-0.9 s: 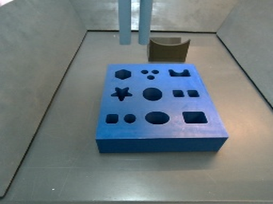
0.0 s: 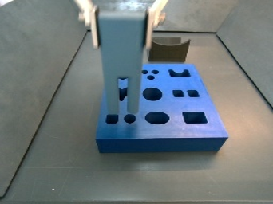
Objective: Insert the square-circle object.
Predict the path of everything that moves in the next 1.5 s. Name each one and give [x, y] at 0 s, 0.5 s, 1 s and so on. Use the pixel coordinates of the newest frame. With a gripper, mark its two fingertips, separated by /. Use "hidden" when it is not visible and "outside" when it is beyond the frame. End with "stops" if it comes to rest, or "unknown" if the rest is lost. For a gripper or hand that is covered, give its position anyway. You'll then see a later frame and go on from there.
gray-blue two-pronged peg: [122, 62] [115, 76] [120, 89] [118, 99]
robot gripper: [97, 48]/[148, 49] [91, 63]/[138, 63] [99, 75]/[141, 75] [98, 86]/[138, 87]

